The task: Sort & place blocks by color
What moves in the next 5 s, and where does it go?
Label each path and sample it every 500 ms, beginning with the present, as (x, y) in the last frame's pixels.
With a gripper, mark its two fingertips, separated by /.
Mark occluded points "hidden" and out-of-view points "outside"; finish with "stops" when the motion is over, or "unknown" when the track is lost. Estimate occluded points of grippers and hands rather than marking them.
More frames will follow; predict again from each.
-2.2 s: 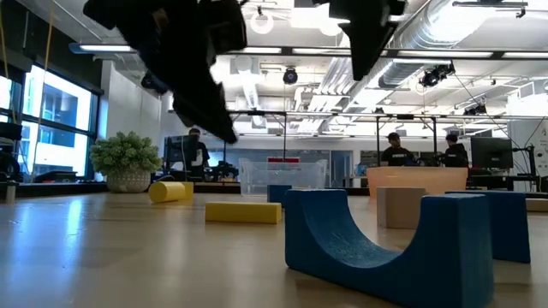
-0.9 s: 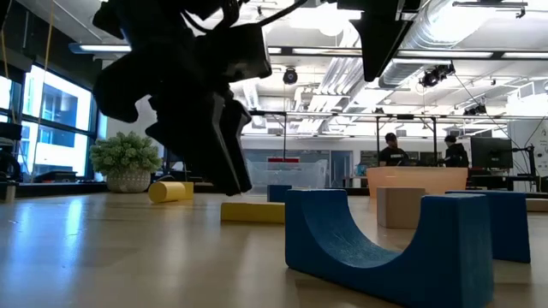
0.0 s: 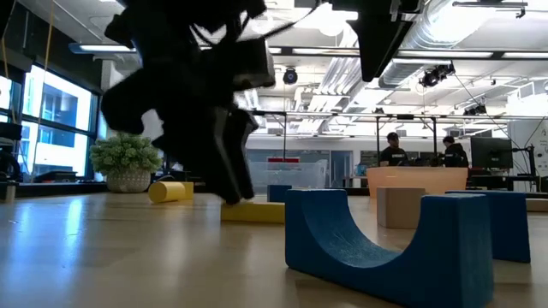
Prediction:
long yellow block: (259, 212) (259, 212) (259, 212) (275, 162) (290, 137) (302, 112) (298, 99) (299, 86) (304, 73) (305, 70) (309, 80)
robot's left gripper: (256, 205)/(246, 212) (256, 222)/(248, 230) (253, 221)/(248, 225) (271, 172)/(268, 172) (280, 146)/(281, 145) (293, 116)/(297, 114) (284, 101)/(289, 102) (288, 82)/(292, 84) (292, 68)/(296, 72) stops
robot's right gripper: (369, 82)/(376, 78) (369, 83)/(377, 78) (366, 86)/(376, 82) (351, 86)/(361, 82) (338, 80)/(345, 80) (325, 82)/(327, 88) (313, 81)/(316, 87) (302, 70)/(307, 80) (300, 67)/(306, 79) (299, 69)/(301, 71) (306, 79)/(308, 81)

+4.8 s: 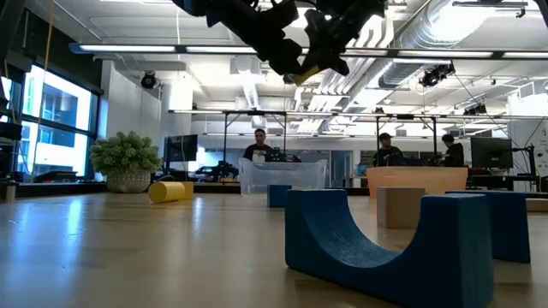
long yellow block: (307, 74) (313, 89) (301, 121) (292, 155) (287, 173) (287, 180) (292, 187) stops
robot's left gripper: (293, 63)/(299, 69) (274, 73)/(281, 80) (247, 90)/(254, 93) (237, 105)/(243, 107) (242, 108)/(248, 106) (242, 108)/(247, 106) (236, 105)/(240, 103) (225, 85)/(228, 82) (193, 95)/(199, 91) (182, 97)/(190, 92) (179, 97)/(187, 93)
robot's right gripper: (301, 74)/(303, 75) (308, 91)/(310, 92) (297, 121)/(298, 122) (287, 155)/(288, 156) (282, 170)/(284, 171) (280, 167)/(286, 170) (281, 145)/(287, 150) (274, 135)/(280, 141) (267, 127)/(270, 138) (270, 149)/(268, 155) (281, 183)/(278, 185)

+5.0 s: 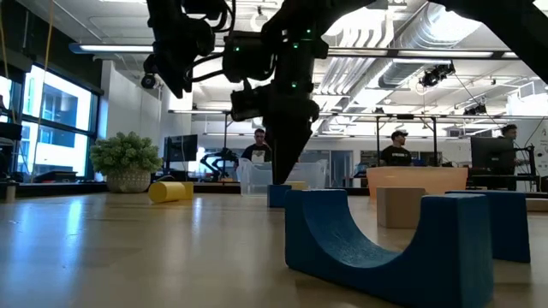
blue cube: (279, 196) (279, 196) (283, 195) (288, 170) (304, 133) (334, 115) (372, 132) (394, 147) (397, 164) hidden hidden
robot's left gripper: (179, 97)/(187, 93) (179, 97)/(187, 94) (180, 97)/(186, 94) (179, 98)/(184, 96) (192, 96)/(197, 95) (207, 91)/(212, 89) (214, 88)/(220, 86) (216, 86)/(223, 84) stops
robot's right gripper: (281, 183)/(278, 185) (281, 197)/(279, 198) (289, 197)/(288, 198) (292, 171)/(292, 173) (300, 130)/(303, 131) (336, 113)/(339, 113) (377, 139)/(380, 138) (390, 150)/(395, 150) (394, 172)/(399, 172) (395, 177)/(400, 177) (387, 172)/(395, 171)

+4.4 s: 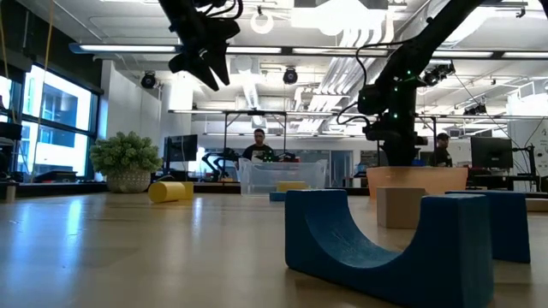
yellow cube: (184, 190) (184, 190) (184, 190) (184, 190) (184, 190) (184, 190) (184, 190) (184, 190) (184, 190) (205, 157) (234, 122)
robot's left gripper: (215, 87)/(225, 83) (215, 87)/(225, 83) (202, 94)/(215, 90) (196, 120)/(211, 117) (183, 148)/(198, 147) (172, 168)/(186, 169) (178, 174)/(193, 175) (175, 181)/(190, 181) (172, 191)/(184, 192) (181, 181)/(188, 181) (236, 121)/(243, 117)
robot's right gripper: (395, 177)/(400, 177) (390, 175)/(398, 175) (371, 149)/(379, 149) (361, 139)/(371, 140) (354, 138)/(365, 140) (350, 137)/(360, 139) stops

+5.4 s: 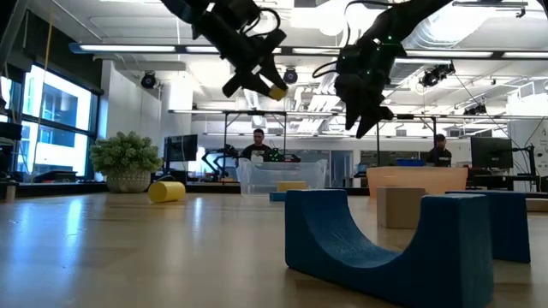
yellow cube: (277, 92) (274, 129) (271, 154) (269, 177) (269, 187) stops
plain wooden plank: hidden hidden hidden hidden hidden hidden hidden hidden hidden (546, 216) (495, 176)
robot's left gripper: (273, 93)/(279, 88) (270, 132)/(276, 129) (264, 157)/(271, 155) (262, 160)/(271, 158) (262, 153)/(272, 150) (266, 121)/(275, 114) (233, 98)/(243, 90) (207, 88)/(217, 83) stops
robot's right gripper: (347, 130)/(357, 138) (340, 125)/(351, 134) (346, 113)/(358, 125) (381, 93)/(390, 110) (490, 95)/(473, 116) outside outside outside outside outside outside

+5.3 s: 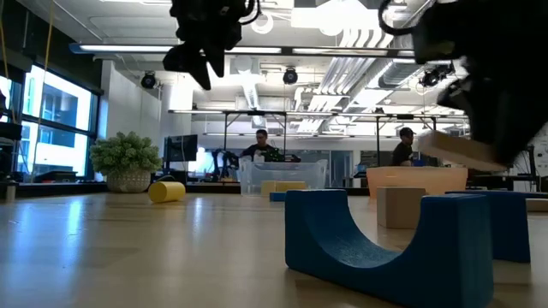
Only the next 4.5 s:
plain wooden plank: (464, 151) (365, 109) (304, 60) (302, 87) (296, 98) (295, 97) (287, 93) (248, 81) (210, 69) (179, 60)
robot's left gripper: (209, 90)/(221, 81) (230, 85)/(242, 71) (249, 83)/(261, 67) (266, 82)/(278, 66) (276, 99)/(290, 83) (285, 109)/(299, 93) (295, 100)/(299, 95) (292, 98)/(294, 95) (232, 97)/(234, 95) (171, 63)/(173, 61)
robot's right gripper: (498, 168)/(484, 170) (382, 121)/(381, 126) (312, 72)/(316, 76) (313, 96)/(317, 97) (307, 110)/(311, 111) (305, 108)/(309, 109) (304, 107)/(308, 108) (303, 106)/(309, 108) (309, 93)/(317, 102) (326, 92)/(333, 106)

